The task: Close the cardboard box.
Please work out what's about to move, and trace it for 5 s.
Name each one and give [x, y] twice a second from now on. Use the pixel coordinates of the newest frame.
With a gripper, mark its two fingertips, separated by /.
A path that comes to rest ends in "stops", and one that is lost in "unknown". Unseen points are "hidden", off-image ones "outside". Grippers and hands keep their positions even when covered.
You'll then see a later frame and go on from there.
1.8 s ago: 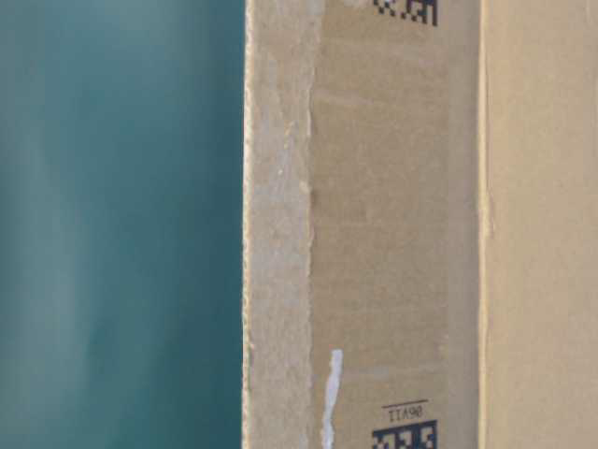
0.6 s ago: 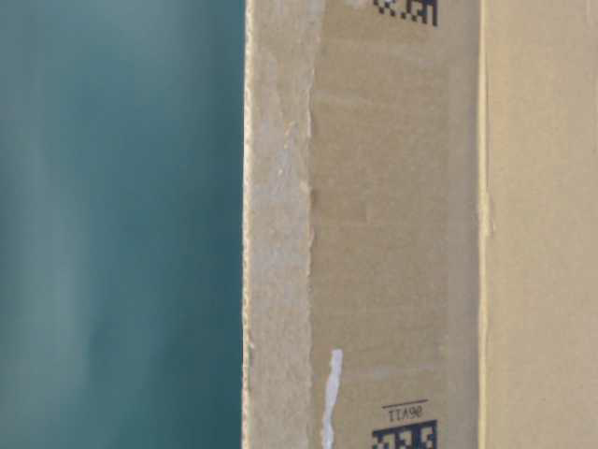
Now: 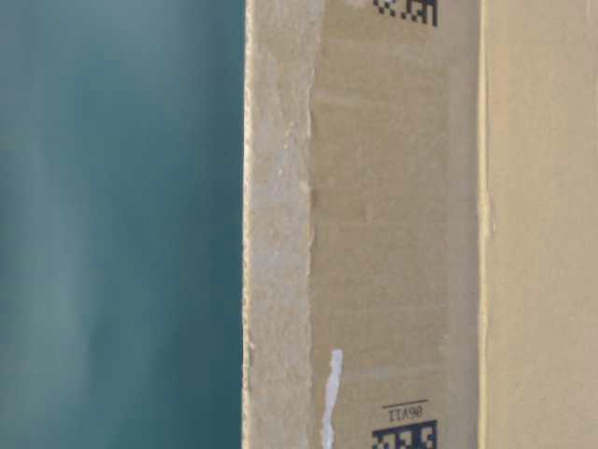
left gripper: outside outside outside outside [341, 281]/[346, 285] [341, 202]/[346, 206] [364, 167]/[368, 171] [370, 164]/[374, 168] stops

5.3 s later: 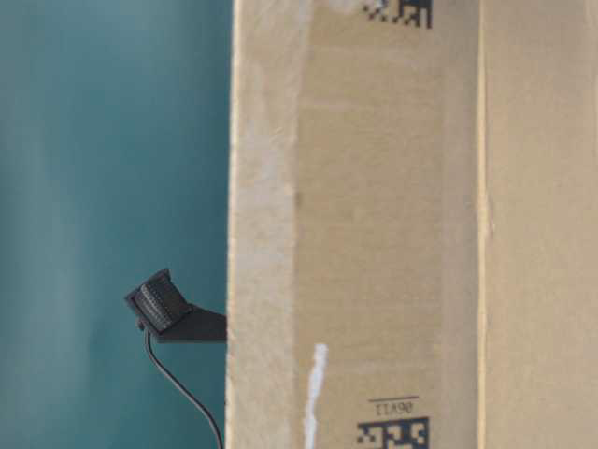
cardboard box: [414, 224] [436, 224] [465, 227] [455, 227] [452, 227] [452, 227] [449, 227] [440, 227] [447, 227] [466, 227] [485, 226]
left gripper: [366, 167]/[373, 171] [366, 166]/[373, 170] [364, 167]/[371, 171] [331, 171]/[340, 176] [235, 189]/[244, 195] [275, 222]/[280, 228] [292, 242]/[295, 247] [280, 259]/[283, 265] [302, 282]/[307, 289] [341, 303]/[348, 311] [381, 324]/[389, 332]
right gripper: outside [330, 22]/[342, 21] [405, 55]/[418, 51] [418, 68]/[432, 63] [418, 69]/[432, 65] [418, 76]/[432, 71] [418, 82]/[432, 77] [418, 82]/[432, 77] [412, 87]/[426, 81] [403, 94]/[416, 89] [393, 102]/[406, 96]

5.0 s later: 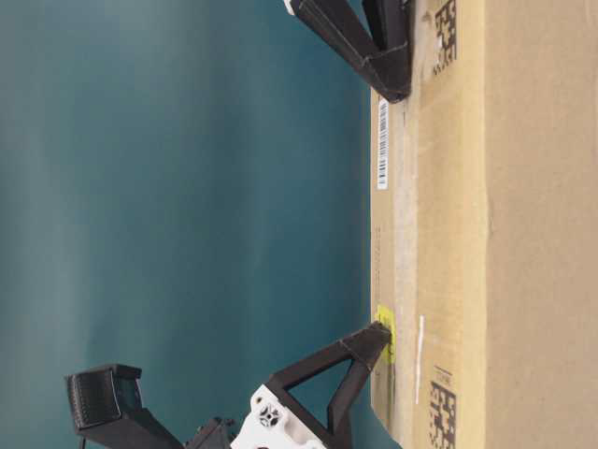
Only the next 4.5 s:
left gripper: [381, 324]/[390, 332] [367, 328]/[377, 337] [364, 337]/[375, 346] [377, 351]/[388, 358] [390, 366]/[401, 371] [393, 369]/[404, 374] stops

